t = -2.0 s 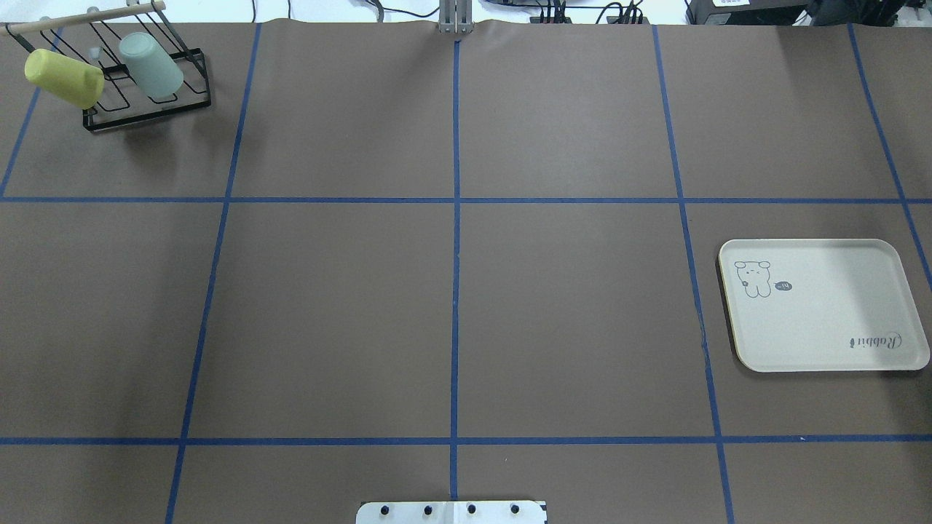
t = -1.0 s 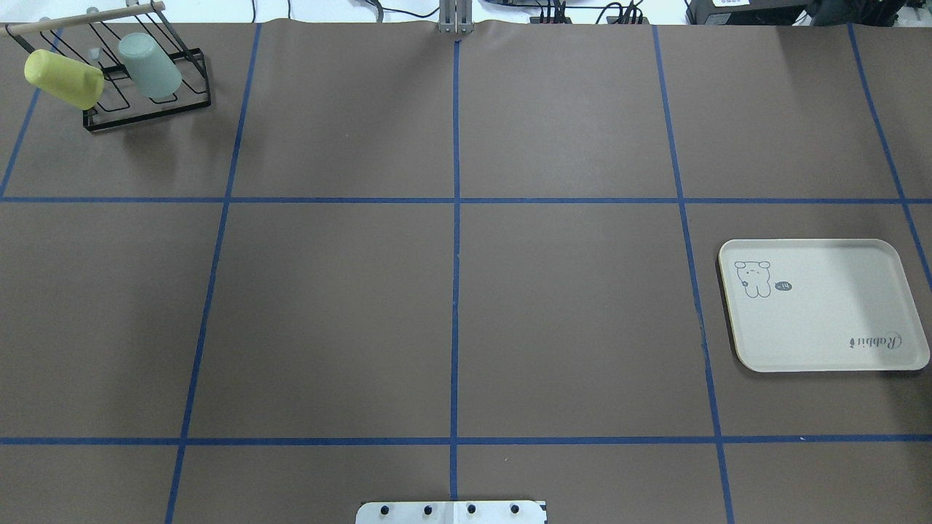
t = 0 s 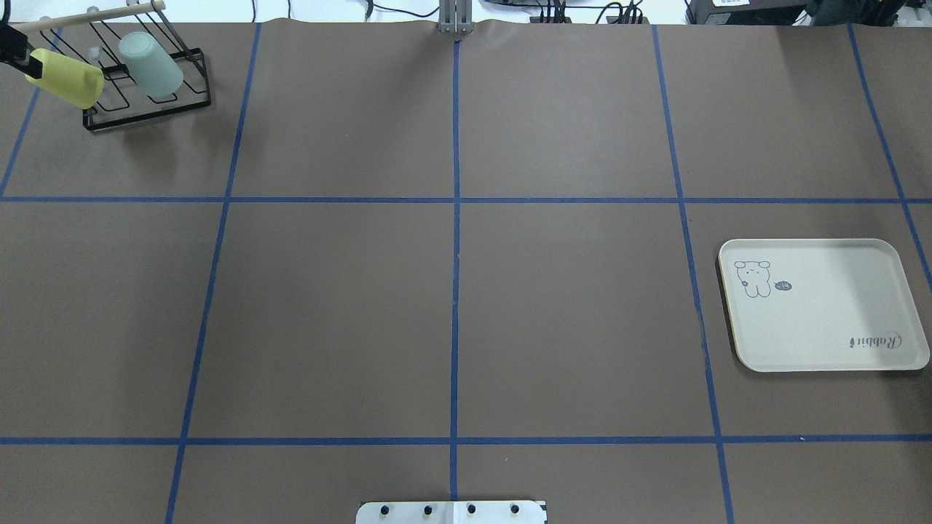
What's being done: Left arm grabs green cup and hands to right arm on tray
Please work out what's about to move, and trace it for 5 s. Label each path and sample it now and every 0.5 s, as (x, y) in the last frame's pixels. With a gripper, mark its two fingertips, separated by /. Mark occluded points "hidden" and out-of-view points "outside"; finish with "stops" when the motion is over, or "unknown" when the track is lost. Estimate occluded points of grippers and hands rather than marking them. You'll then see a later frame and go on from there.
pale green cup: (150, 65) (150, 65) (150, 65) (150, 65) (150, 65) (150, 65) (150, 65) (150, 65) (150, 65) (144, 57) (126, 31)
robot's left gripper: outside/(62, 64) (73, 84)/(135, 69) (100, 93)/(157, 77) (124, 74)/(178, 59) (122, 78)/(175, 63) (126, 77)/(179, 63) (122, 73)/(176, 60) (117, 68)/(171, 55) (123, 65)/(167, 54) (121, 50)/(157, 42) (97, 18)/(135, 9)

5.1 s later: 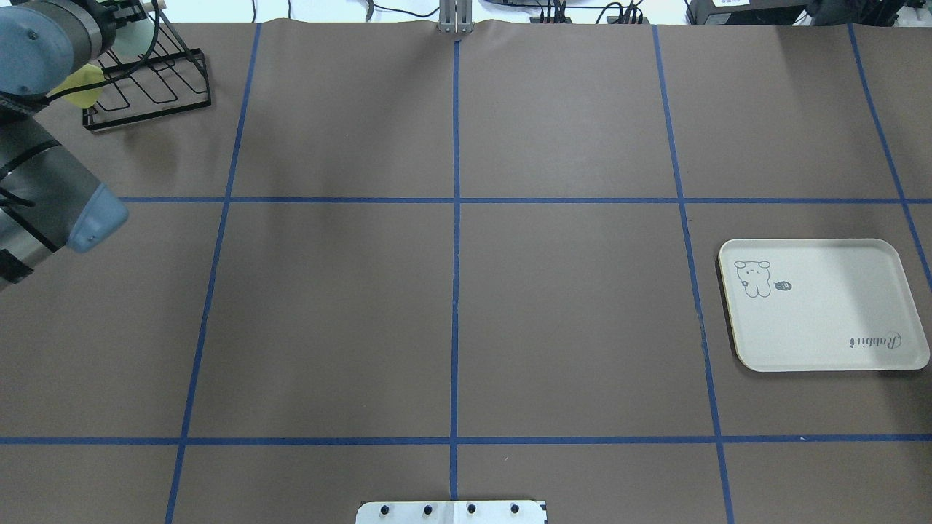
pale green cup: (124, 28) (100, 4) (137, 7) (221, 35) (314, 69) (369, 93) (360, 99) (363, 137) (413, 188) (443, 220) (449, 228)
robot's left gripper: (90, 14)/(129, 5) outside outside (201, 60)/(216, 23) (325, 116)/(329, 72) (372, 112)/(365, 60) (354, 126)/(342, 72) (352, 169)/(342, 117) (401, 217)/(396, 165) (429, 247)/(426, 196) (436, 254)/(434, 204)
robot's right gripper: outside outside outside outside (827, 98)/(864, 117) (720, 83)/(744, 117) (624, 94)/(636, 139) (586, 118)/(590, 167) (560, 111)/(563, 162) (531, 126)/(536, 176) (509, 141)/(516, 190)

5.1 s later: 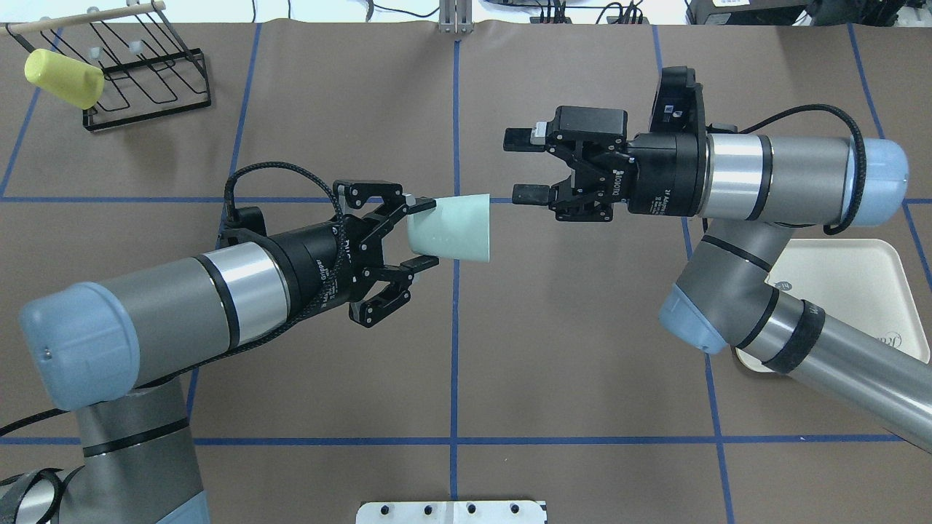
robot's right gripper: (506, 143)/(514, 191) (490, 153)/(500, 200) (478, 168)/(488, 211) (473, 174)/(484, 212) (468, 185)/(475, 210) (464, 193)/(471, 214) (462, 195)/(468, 213) (458, 195)/(463, 209) (458, 197)/(462, 208) (460, 202)/(462, 206) (464, 204)/(465, 206)

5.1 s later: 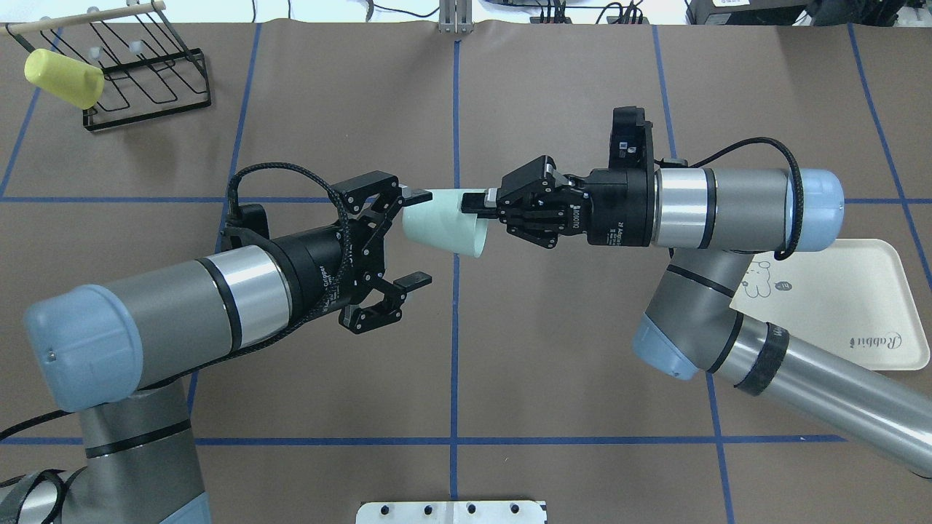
pale green cup: (446, 221) (469, 193) (538, 121) (627, 81) (704, 95) (750, 163) (796, 230) (826, 279) (826, 293) stops
robot's left gripper: (431, 271)/(432, 196) (431, 271)/(432, 195) (426, 267)/(434, 195) (409, 254)/(430, 191) (349, 220)/(396, 181) (270, 185)/(333, 163) (253, 179)/(318, 161) (249, 177)/(314, 158) (249, 176)/(314, 158) (248, 175)/(313, 157) (195, 151)/(266, 145)
robot's right gripper: (465, 204)/(465, 206) (485, 175)/(486, 177) (547, 103)/(548, 104) (652, 66)/(653, 67) (741, 108)/(743, 108) (815, 187)/(817, 186) (819, 258)/(821, 257) (814, 294)/(816, 293) (811, 300)/(816, 297) (809, 286)/(847, 266) (891, 197)/outside

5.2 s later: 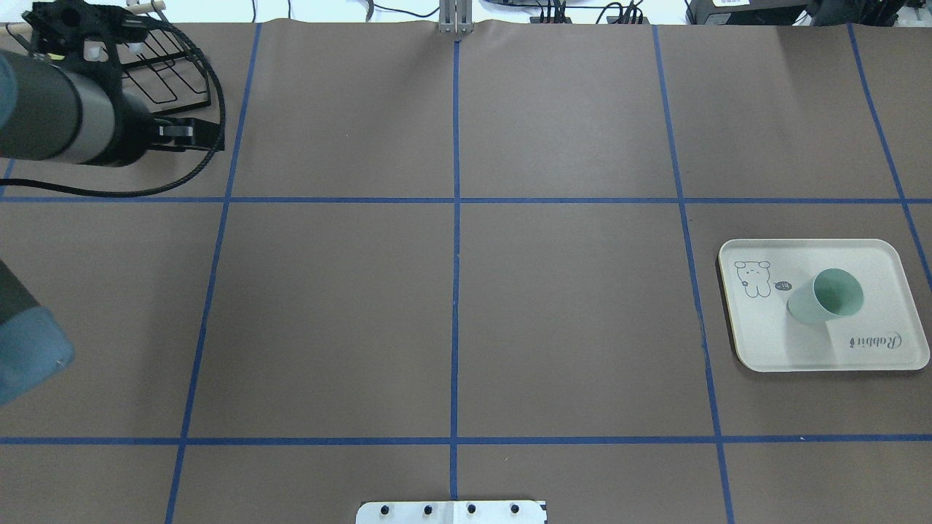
robot's left gripper: (139, 139)/(213, 143) outside/(22, 153) outside outside outside outside outside outside stops

